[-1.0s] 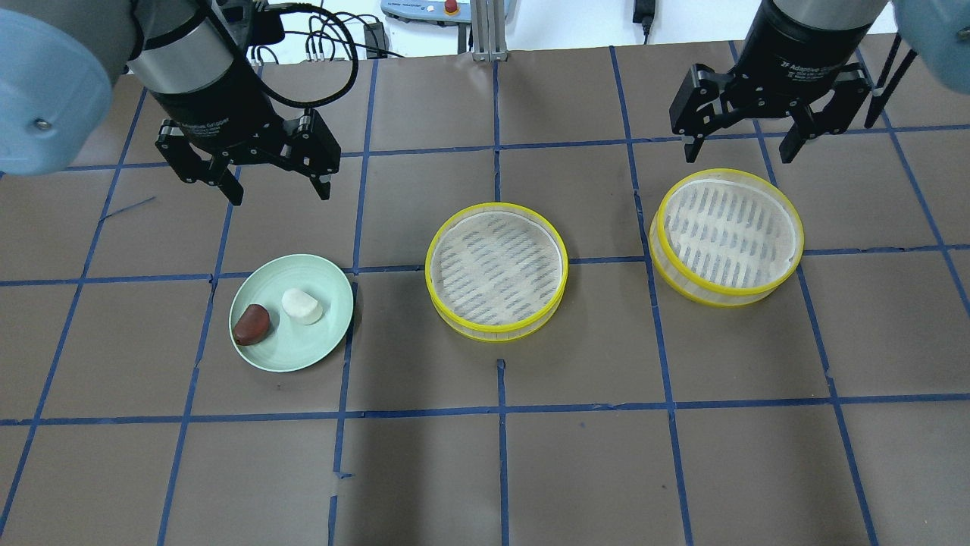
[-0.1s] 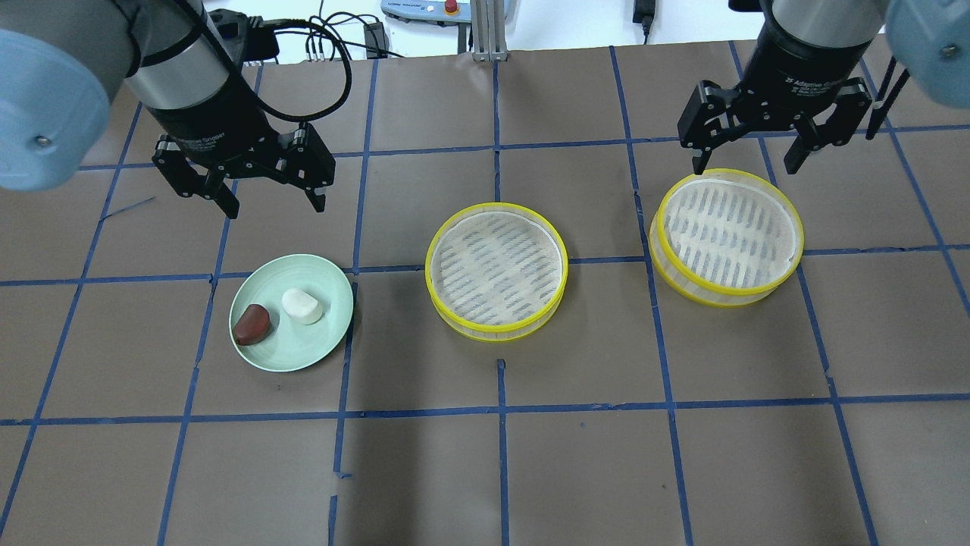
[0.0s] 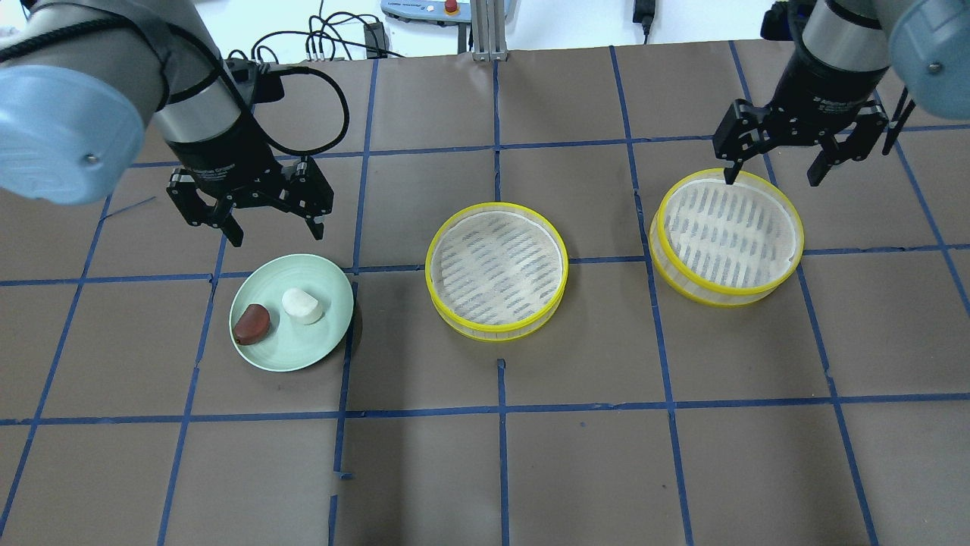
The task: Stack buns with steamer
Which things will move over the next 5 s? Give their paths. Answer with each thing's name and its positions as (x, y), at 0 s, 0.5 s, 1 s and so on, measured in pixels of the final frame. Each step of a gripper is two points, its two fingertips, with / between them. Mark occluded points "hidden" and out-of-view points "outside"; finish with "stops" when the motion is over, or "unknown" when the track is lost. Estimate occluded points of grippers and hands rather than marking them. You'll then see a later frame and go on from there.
white bun: (303, 306) (303, 306) (304, 306) (332, 283) (360, 260) (408, 250) (473, 254) (475, 258) (477, 262) (477, 262) hidden
yellow steamer basket: (726, 237) (726, 237) (726, 237) (727, 235) (728, 234) (731, 228) (734, 216) (718, 207) (703, 197) (582, 195) (517, 214)
robot's left gripper: (247, 245)/(320, 237) (279, 271)/(340, 264) (280, 304)/(331, 300) (295, 306)/(317, 304) (311, 261)/(319, 259) (418, 245)/(423, 241) (465, 257)/(481, 241) (450, 261)/(492, 222) (403, 252)/(453, 225) (285, 278)/(342, 277) (230, 298)/(287, 315)
robot's right gripper: (733, 179)/(809, 182) (765, 192)/(828, 191) (770, 224)/(825, 223) (776, 235)/(815, 234) (794, 233)/(799, 233) (801, 216)/(806, 216) (803, 206)/(809, 206) (790, 196)/(795, 196) (759, 190)/(765, 190) (648, 193)/(653, 194) (578, 235)/(584, 237)

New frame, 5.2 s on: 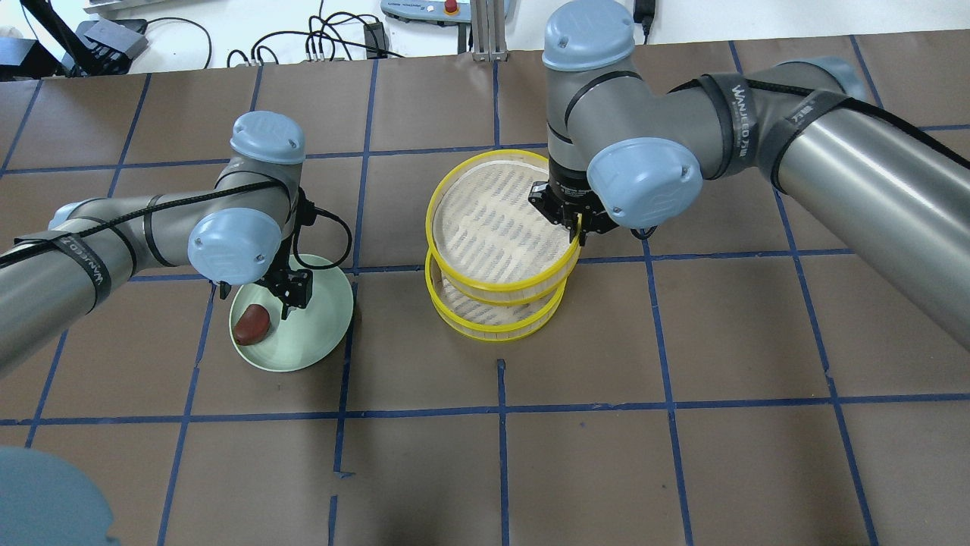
brown bun: (252, 323) (252, 323) (258, 321) (283, 311) (319, 287) (381, 258) (468, 233) (483, 248) (478, 272) (473, 282) (469, 284)
yellow steamer basket: (503, 226) (500, 242) (492, 246) stops
robot's left gripper: (229, 303)/(283, 322) (236, 312)/(282, 330) (262, 317)/(275, 321) (286, 302)/(290, 303) (331, 278)/(334, 276) (370, 228)/(372, 225) (466, 212)/(468, 207) (470, 238)/(493, 188) (465, 240)/(493, 182) (445, 246)/(478, 193) (331, 252)/(385, 230)
robot's right gripper: (574, 244)/(579, 245) (570, 254)/(575, 255) (560, 259)/(565, 261) (562, 259)/(568, 261) (558, 254)/(577, 258) (604, 193)/(667, 201) (659, 174)/(745, 178) (671, 180)/(758, 176) (684, 177)/(771, 171) stops

